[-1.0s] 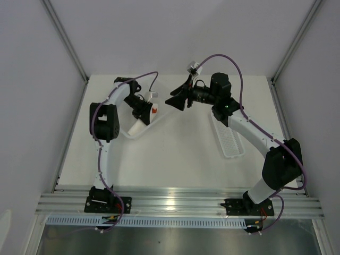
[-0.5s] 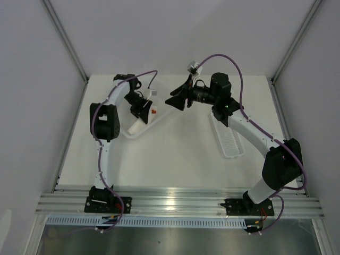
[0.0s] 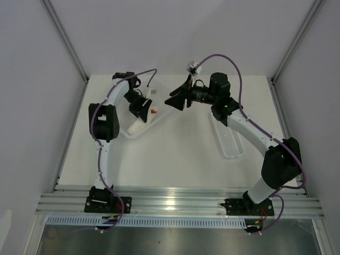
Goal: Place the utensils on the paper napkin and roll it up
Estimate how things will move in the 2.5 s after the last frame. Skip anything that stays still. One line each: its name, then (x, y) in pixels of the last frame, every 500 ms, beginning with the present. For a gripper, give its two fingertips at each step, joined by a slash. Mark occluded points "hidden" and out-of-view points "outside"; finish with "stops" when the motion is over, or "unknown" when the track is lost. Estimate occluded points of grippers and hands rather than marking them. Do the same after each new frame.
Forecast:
robot's left gripper: (141, 119)/(146, 122) (139, 113)/(144, 116) (138, 115)/(140, 116) (112, 97)/(118, 100) (77, 133)/(94, 132) (73, 138)/(93, 135)
robot's right gripper: (165, 102)/(169, 95) (165, 102)/(169, 95) (165, 102)/(170, 95) (197, 94)/(209, 91) (228, 97)/(247, 99) (232, 95)/(251, 100)

